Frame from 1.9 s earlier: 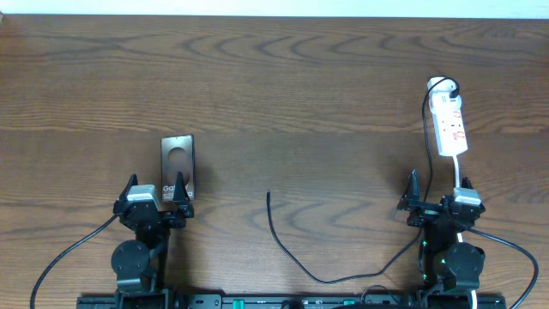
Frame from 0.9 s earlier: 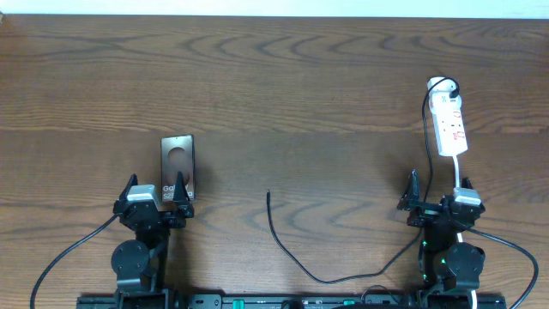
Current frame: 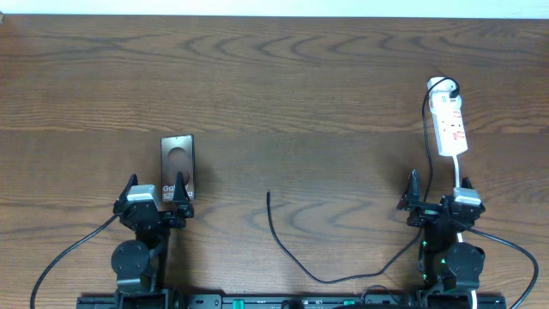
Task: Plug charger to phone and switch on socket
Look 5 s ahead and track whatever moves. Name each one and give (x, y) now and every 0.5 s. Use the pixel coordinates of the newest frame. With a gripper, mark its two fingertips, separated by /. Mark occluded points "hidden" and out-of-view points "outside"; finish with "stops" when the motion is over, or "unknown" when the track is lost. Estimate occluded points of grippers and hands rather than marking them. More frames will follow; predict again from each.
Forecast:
robot's left gripper: (139, 177)/(179, 174) (139, 177)/(179, 174) (139, 177)/(179, 174) (139, 177)/(179, 174) (139, 177)/(179, 174) (145, 173)/(185, 173) (130, 140)/(175, 139) (145, 134)/(184, 131) (161, 160)/(196, 156) (160, 158)/(194, 155) (162, 164)/(195, 162)

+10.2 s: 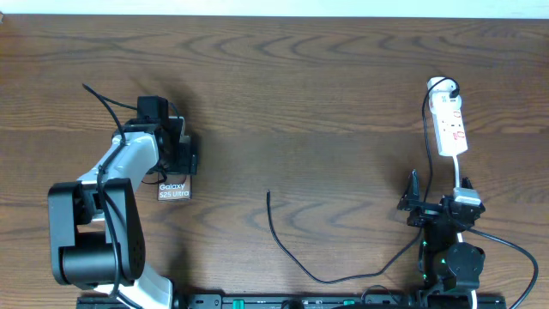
Galaxy smartphone: (175, 167) (175, 167) (174, 167) (174, 167) (174, 167) (189, 165) (203, 158) (219, 148) (235, 145) (241, 145) (241, 145)
robot's left gripper: (163, 166)/(193, 167) (163, 166)/(192, 167) (164, 166)/(191, 167) (164, 166)/(191, 167) (164, 166)/(191, 167) (166, 163)/(193, 164) (193, 156)/(217, 152) (213, 153)/(229, 136) (236, 154)/(239, 124) (241, 154)/(241, 122) (242, 154)/(241, 122)

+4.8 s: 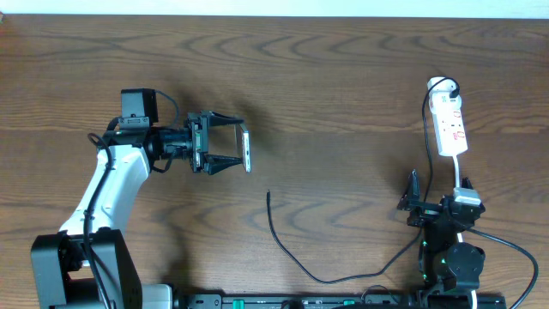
Galaxy smartphone: (242, 145) (240, 145) (228, 153) (206, 170) (203, 173) (203, 173) (203, 173) (203, 173) (204, 170) (219, 164) (234, 158)
robot's left gripper: (242, 154)/(241, 122) (241, 154)/(241, 122) (223, 164)/(228, 134) (199, 181)/(207, 153) (196, 185)/(205, 157) (196, 185)/(205, 157) (196, 186)/(204, 157) (196, 185)/(204, 157) (197, 183)/(202, 153) (218, 173)/(221, 144) (229, 171)/(232, 142)
robot's right gripper: (414, 172)/(461, 179) (414, 172)/(461, 179) (414, 172)/(461, 179) (417, 172)/(465, 180) (419, 171)/(467, 181) (385, 178)/(429, 171) (361, 143)/(395, 128) (310, 130)/(320, 125) (259, 150)/(274, 145) (243, 157)/(263, 150) (241, 159)/(261, 152)

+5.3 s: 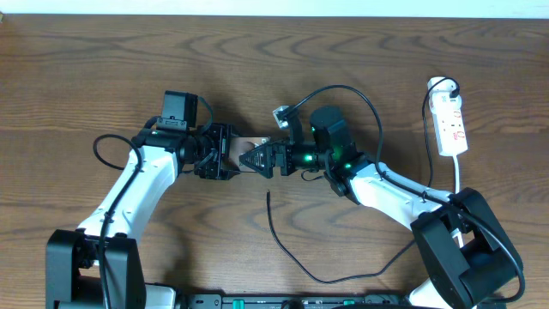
Galaxy smartphone: (243, 154) (247, 156) (252, 159) (252, 159) (252, 159) (252, 159) (252, 159) (258, 154) (282, 134) (305, 104) (290, 97)
robot's left gripper: (237, 167)/(239, 137) (246, 171)/(251, 141) (246, 171)/(250, 141) (246, 171)/(250, 141) (246, 171)/(250, 141) (246, 171)/(250, 141) (245, 170)/(249, 140) (251, 159)/(257, 125) (269, 136)/(279, 108) (264, 127)/(274, 105) (234, 105)/(246, 81)
robot's right gripper: (241, 159)/(261, 152) (241, 159)/(261, 152) (244, 158)/(259, 153) (248, 163)/(260, 160) (250, 163)/(259, 161) (253, 162)/(257, 161) (256, 161)/(257, 161) (261, 158)/(261, 158) (288, 137)/(288, 137) (313, 105)/(313, 105) (307, 96)/(307, 97)

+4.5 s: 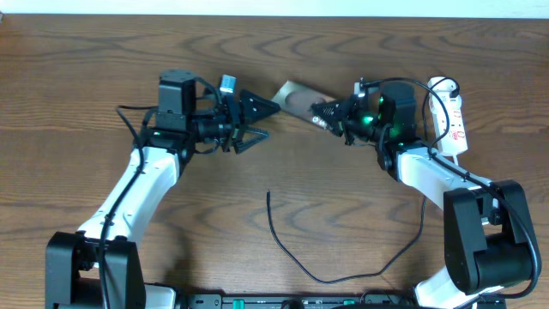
Galaxy smartphone: (306, 105) (291, 98) (271, 94) (256, 97) (251, 101) (245, 105) (243, 105) (242, 104) (241, 104) (234, 108) (215, 128)
robot's left gripper: (266, 129)/(277, 106) (235, 108)/(248, 83) (228, 94)/(239, 68) (232, 99)/(235, 68) (232, 99)/(234, 68) (233, 93)/(234, 75) (233, 90)/(234, 79) (234, 86)/(234, 85) (234, 87)/(234, 86) (228, 89)/(228, 88) (193, 104)/(194, 103)
robot's right gripper: (312, 107)/(312, 108) (309, 96)/(309, 96) (277, 94)/(277, 95) (256, 104)/(256, 104) (248, 109)/(248, 110) (248, 111)/(248, 111) (247, 112)/(247, 112) (247, 109)/(247, 110) (244, 109)/(243, 121) (243, 103)/(247, 135) (262, 109)/(272, 138)

